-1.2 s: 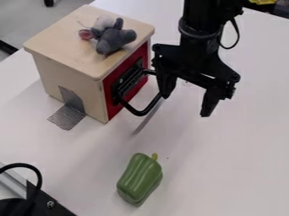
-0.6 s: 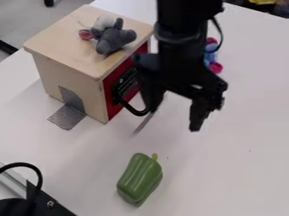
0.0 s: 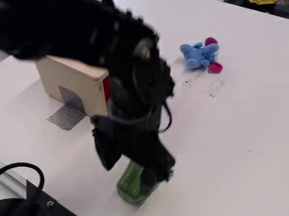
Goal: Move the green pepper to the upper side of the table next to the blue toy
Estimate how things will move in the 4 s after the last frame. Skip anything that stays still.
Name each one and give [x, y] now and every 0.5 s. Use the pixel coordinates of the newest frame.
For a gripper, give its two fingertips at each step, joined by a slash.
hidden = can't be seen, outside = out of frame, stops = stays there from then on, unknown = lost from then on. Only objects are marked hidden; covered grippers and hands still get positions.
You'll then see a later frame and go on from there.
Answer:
green pepper: [140, 179] [148, 181] [153, 180] [167, 158] [194, 127] [216, 101] [238, 76] stops
black robot gripper: [108, 170]/[144, 193] [117, 188]/[149, 212] [124, 195]/[153, 214] [139, 174]/[170, 194] [168, 142]/[199, 160] [193, 116]/[221, 130] [218, 89]/[243, 100] [215, 81]/[245, 91] [213, 76]/[246, 86]

